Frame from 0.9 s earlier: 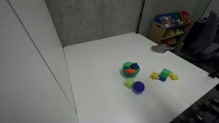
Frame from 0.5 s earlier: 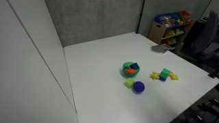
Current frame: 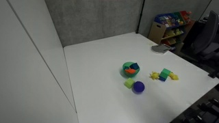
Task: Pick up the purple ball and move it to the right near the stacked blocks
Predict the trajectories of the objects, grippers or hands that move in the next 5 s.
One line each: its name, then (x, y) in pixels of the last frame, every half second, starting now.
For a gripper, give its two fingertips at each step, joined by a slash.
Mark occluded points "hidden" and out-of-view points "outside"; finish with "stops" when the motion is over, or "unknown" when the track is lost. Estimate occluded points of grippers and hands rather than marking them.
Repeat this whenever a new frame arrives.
purple spiky ball: (139, 87) (139, 87) (139, 87) (139, 87) (139, 87) (139, 87) (139, 87) (139, 87) (138, 85) (138, 77) (143, 64)
gripper: outside (213, 38)/(206, 49) (192, 28)/(183, 35) (168, 42)/(160, 47) (157, 56)/(149, 60) (153, 71)/(145, 76) (149, 81)/(141, 86) (144, 83)/(137, 88) (142, 83)/(137, 87) (140, 75)/(136, 79) (146, 62)/(141, 64)

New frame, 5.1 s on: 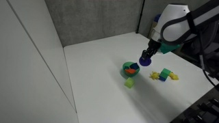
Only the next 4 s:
purple spiky ball: (145, 61) (151, 61) (157, 62) (163, 63) (161, 67) (161, 69) stops
gripper: (148, 59)/(144, 61) (160, 55)/(154, 57) (167, 57)/(161, 57) (167, 62)/(161, 62) (167, 61)/(159, 60) (162, 57)/(153, 57) (163, 58)/(154, 60) (178, 55)/(169, 59) (202, 39)/(190, 43)

